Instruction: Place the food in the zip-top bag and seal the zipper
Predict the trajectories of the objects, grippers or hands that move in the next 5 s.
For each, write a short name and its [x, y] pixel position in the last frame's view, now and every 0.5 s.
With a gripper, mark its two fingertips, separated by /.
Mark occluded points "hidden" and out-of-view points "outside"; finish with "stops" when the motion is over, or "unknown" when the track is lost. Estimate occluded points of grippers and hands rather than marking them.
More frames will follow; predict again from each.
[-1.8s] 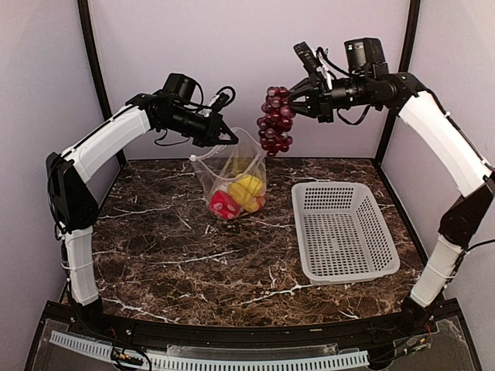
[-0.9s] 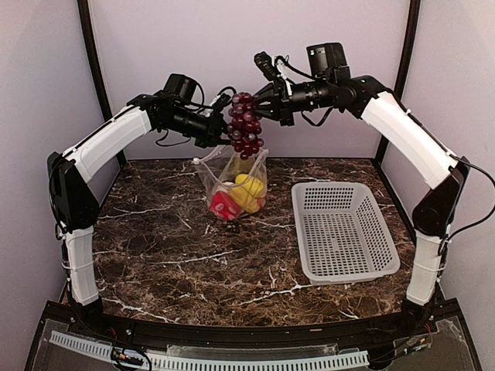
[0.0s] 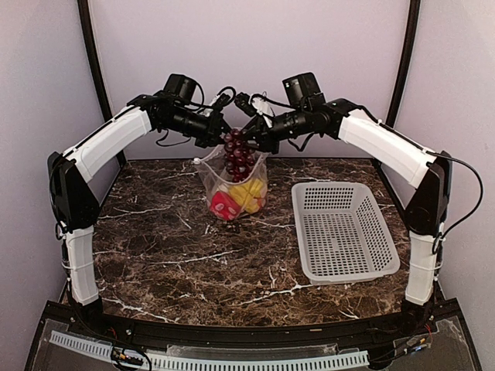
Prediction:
bunch of purple grapes: [239, 155] [247, 202] [247, 201] [247, 201] [246, 203] [245, 206] [246, 206] [247, 206] stops
clear zip-top bag: [234, 178] [235, 182] [235, 182] [235, 182] [235, 191] [234, 199] stops
red bell pepper: [224, 205] [224, 208] [223, 208] [223, 208] [221, 213] [219, 219] stops
yellow toy food: [247, 194] [244, 187] [244, 188] [243, 190] [241, 201] [239, 212] stops
orange toy fruit: [258, 202] [258, 203] [258, 203] [258, 203] [259, 214] [260, 224] stops
white cauliflower: [226, 194] [229, 194] [229, 195] [229, 196] [226, 213] [223, 229] [223, 229] [223, 230] stops
robot's left gripper: [240, 142]/[240, 142] [239, 144]/[239, 144] [240, 145]/[240, 144] [240, 145]/[240, 145] [229, 140]/[237, 138] [184, 153]/[195, 161] [193, 158]/[200, 167] [199, 155]/[204, 162] [206, 159]/[208, 165] [210, 159]/[211, 163] [212, 160]/[213, 163]
robot's right gripper: [236, 145]/[237, 139] [240, 149]/[244, 132] [241, 187]/[239, 168] [241, 200]/[240, 194] [237, 181]/[237, 181] [238, 180]/[238, 179] [238, 180]/[238, 179] [241, 183]/[241, 183] [241, 184]/[241, 183] [242, 183]/[242, 182] [244, 179]/[244, 178]

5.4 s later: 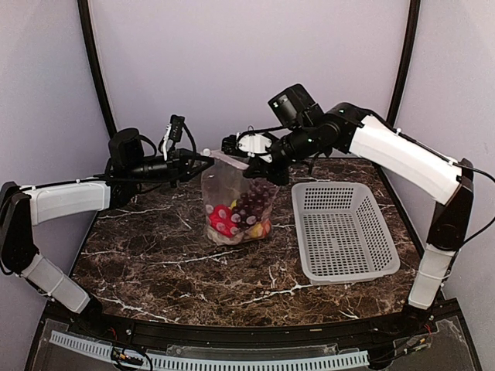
bunch of purple grapes: [252, 205] [254, 207] [257, 213] [258, 213] [258, 213] [258, 213] [257, 214] [256, 213] [256, 212] [254, 213] [242, 209]
clear zip-top bag: [238, 198] [244, 194] [247, 202] [247, 202] [247, 202] [247, 202] [247, 202] [246, 202] [245, 202] [244, 201] [240, 192]
robot's left gripper: [212, 161]/[212, 161] [212, 164]/[212, 164] [220, 174]/[220, 174] [219, 174]/[219, 174] [218, 174]/[218, 174] [218, 174]/[218, 174] [218, 173]/[218, 174] [214, 172]/[214, 172] [213, 171]/[213, 171] [211, 170]/[211, 170] [207, 160]/[207, 160]
robot's right gripper: [246, 176]/[246, 174] [234, 152]/[237, 133] [215, 162]/[216, 149] [214, 164]/[214, 152] [215, 167]/[215, 158] [215, 169]/[215, 165] [217, 168]/[217, 166] [244, 170]/[245, 169] [282, 172]/[283, 170] [301, 175]/[301, 174] [298, 164]/[298, 163]

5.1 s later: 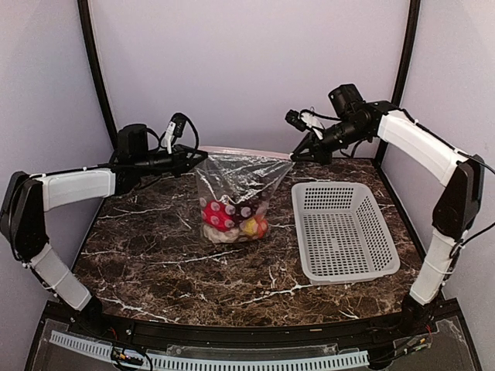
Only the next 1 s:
bunch of purple grapes: [241, 209] [248, 173] [250, 221]
clear zip-top bag: [240, 191] [238, 167] [244, 215]
red bell pepper: [218, 215] [219, 184] [220, 207]
yellow toy food: [241, 216] [236, 178] [250, 198]
orange toy fruit: [258, 226] [258, 188] [258, 191]
white cauliflower: [220, 232] [225, 193] [228, 192]
robot's left gripper: [205, 154]/[205, 155] [199, 142]/[199, 142] [170, 156]/[179, 159]
robot's right gripper: [294, 158]/[294, 156] [287, 148]/[288, 145] [297, 167]/[300, 156]

